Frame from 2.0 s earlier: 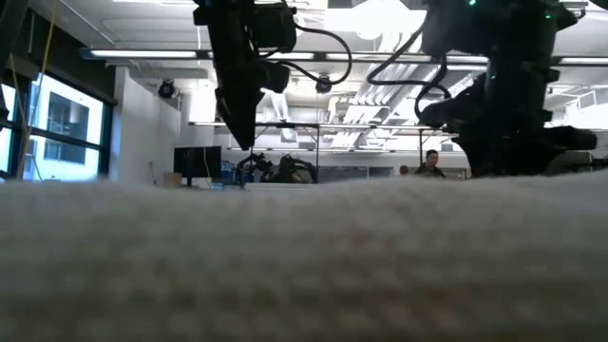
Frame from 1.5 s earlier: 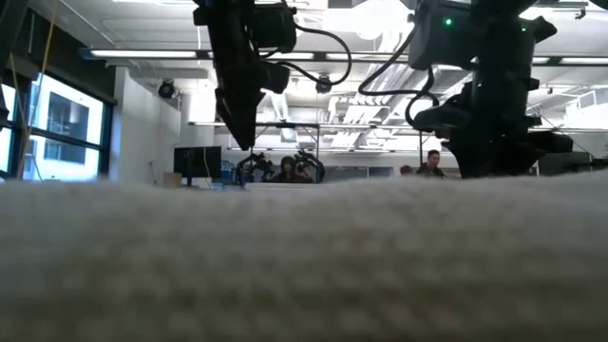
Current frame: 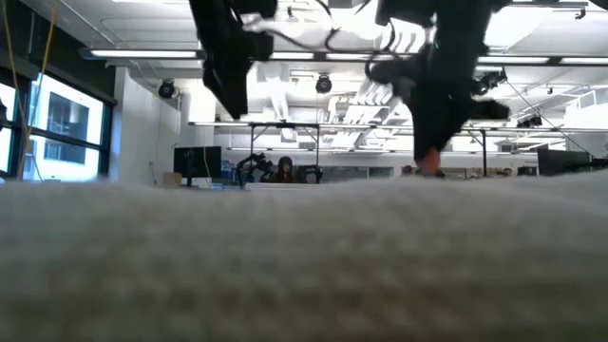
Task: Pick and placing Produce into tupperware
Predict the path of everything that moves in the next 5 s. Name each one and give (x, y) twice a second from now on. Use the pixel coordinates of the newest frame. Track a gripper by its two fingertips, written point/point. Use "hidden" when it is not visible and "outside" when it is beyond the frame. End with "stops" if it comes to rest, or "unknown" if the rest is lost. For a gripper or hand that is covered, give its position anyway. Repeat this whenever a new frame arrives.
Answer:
red strawberry: (429, 162) (372, 91) (360, 113) (338, 153) hidden hidden hidden hidden hidden hidden hidden
robot's left gripper: (238, 120)/(244, 115) (213, 83)/(223, 77) (203, 82)/(214, 77) (203, 83)/(215, 76) (203, 83)/(215, 76) (182, 109)/(200, 107) (179, 144)/(206, 142) (178, 169)/(209, 167) (171, 192)/(203, 192) (169, 194)/(201, 193) (172, 209)/(203, 210)
robot's right gripper: (421, 163)/(422, 163) (368, 92)/(368, 92) (360, 106)/(360, 106) (322, 149)/(322, 149) (315, 171)/(324, 177) (321, 132)/(333, 143) (342, 79)/(352, 91) (375, 87)/(382, 96) (380, 89)/(384, 97) stops

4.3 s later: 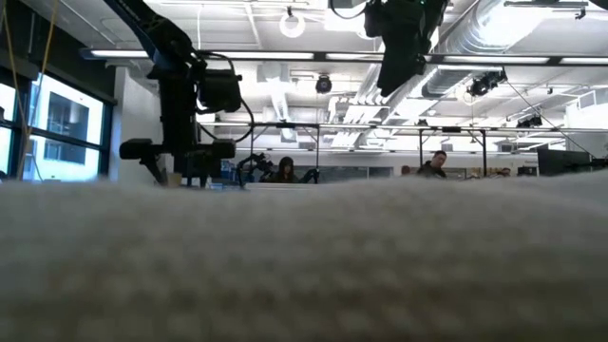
red strawberry: hidden hidden hidden hidden hidden (227, 166) (252, 162) (277, 157) (290, 157) (286, 161) hidden
robot's left gripper: (169, 194)/(201, 193) (168, 204)/(200, 204) (172, 217)/(202, 218) (184, 217)/(196, 217) (196, 217)/(196, 217) (238, 173)/(239, 173) (296, 122)/(296, 122) (315, 155)/(315, 155) (314, 155)/(314, 155) (305, 162)/(309, 160) (286, 146)/(303, 137)

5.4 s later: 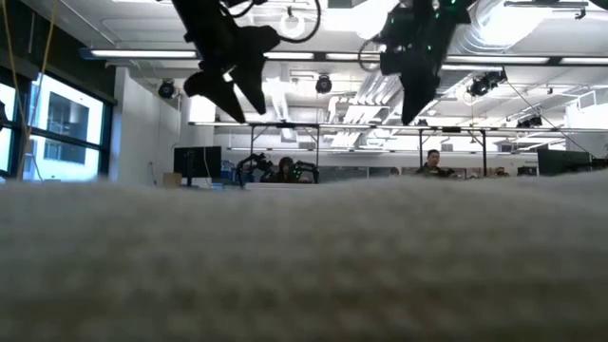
robot's left gripper: (246, 122)/(263, 114) (239, 121)/(258, 113) (236, 122)/(254, 116) (236, 122)/(252, 117) (236, 122)/(253, 116) (236, 122)/(253, 116) (236, 122)/(253, 116) (240, 120)/(259, 113) (239, 121)/(258, 114) (236, 121)/(252, 117) (237, 121)/(247, 119)
robot's right gripper: (403, 122)/(405, 126) (367, 127)/(368, 130) (349, 164)/(354, 165) (361, 165)/(363, 166) (351, 165)/(355, 166) (365, 137)/(370, 141) (398, 98)/(403, 100) (389, 116)/(394, 119) (364, 123)/(368, 125) (391, 106)/(391, 107) (394, 78)/(394, 78)

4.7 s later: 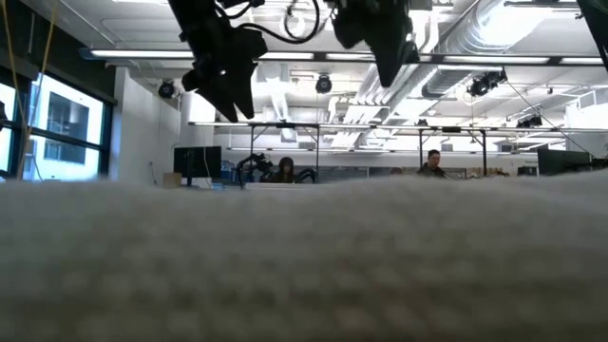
robot's left gripper: (237, 121)/(251, 118) (228, 124)/(237, 124) (211, 129)/(218, 129) (213, 130)/(221, 128) (212, 130)/(221, 128) (212, 130)/(221, 127) (212, 130)/(221, 127) (212, 130)/(221, 127) (219, 129)/(234, 124) stops
robot's right gripper: (387, 89)/(387, 89) (415, 84)/(415, 84) (518, 132)/(518, 132) outside outside outside (396, 36)/(396, 36) (373, 95)/(375, 97) (357, 167)/(360, 168) (360, 196)/(364, 195) (362, 206)/(366, 205)

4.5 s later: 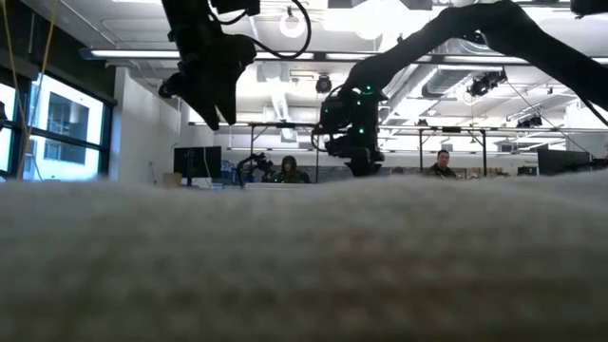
red strawberry: hidden hidden hidden hidden (346, 135) (337, 146) (329, 158) hidden hidden hidden hidden
robot's left gripper: (217, 129)/(232, 124) (218, 129)/(233, 124) (218, 129)/(233, 124) (218, 129)/(233, 124) (218, 128)/(233, 124) (217, 129)/(232, 125) (203, 131)/(214, 129) (207, 131)/(218, 128) (194, 127)/(205, 126) (191, 121)/(199, 121) (184, 120)/(190, 120)
robot's right gripper: (360, 196)/(364, 195) (362, 206)/(366, 205) (362, 213)/(366, 212) (362, 220)/(365, 219) (349, 168)/(349, 168) (324, 134)/(324, 134) (319, 164)/(319, 164) (327, 162)/(328, 163) (353, 136)/(358, 142) (375, 94)/(391, 101) (404, 114)/(428, 115)

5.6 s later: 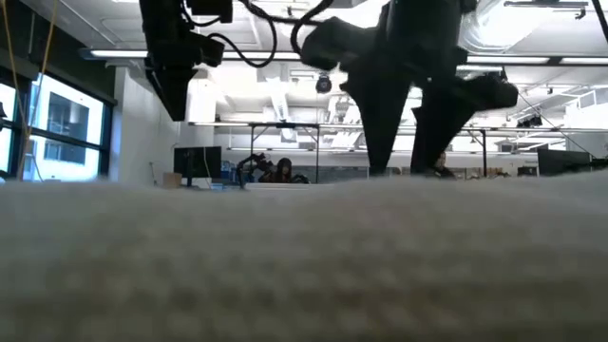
robot's left gripper: (177, 121)/(181, 121) (183, 120)/(187, 120) (189, 119)/(193, 119) (189, 119)/(193, 119) (189, 119)/(193, 119) (192, 112)/(194, 110) (157, 59)/(158, 52) (142, 42)/(142, 42) (160, 38)/(160, 38) (164, 53)/(164, 53) (163, 64)/(163, 64)
robot's right gripper: (380, 179)/(415, 185) (384, 223)/(417, 224) (386, 237)/(407, 239) (357, 159)/(363, 162) (336, 146)/(345, 150) (329, 144)/(355, 152) (413, 55)/(414, 55) outside outside outside (503, 57)/(503, 57)

